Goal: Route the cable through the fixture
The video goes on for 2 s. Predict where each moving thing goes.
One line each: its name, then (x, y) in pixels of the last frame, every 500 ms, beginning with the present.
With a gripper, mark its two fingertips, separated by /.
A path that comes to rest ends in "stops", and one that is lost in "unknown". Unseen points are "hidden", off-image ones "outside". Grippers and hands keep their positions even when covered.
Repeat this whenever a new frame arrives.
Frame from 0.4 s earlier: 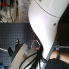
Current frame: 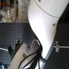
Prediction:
white cable: (33, 52) (34, 49) (34, 48) (34, 46) (34, 45)
robot gripper: (25, 54)/(24, 56) (28, 49)/(28, 51) (27, 47)/(27, 49) (24, 44)/(24, 46) (22, 42)/(22, 43)

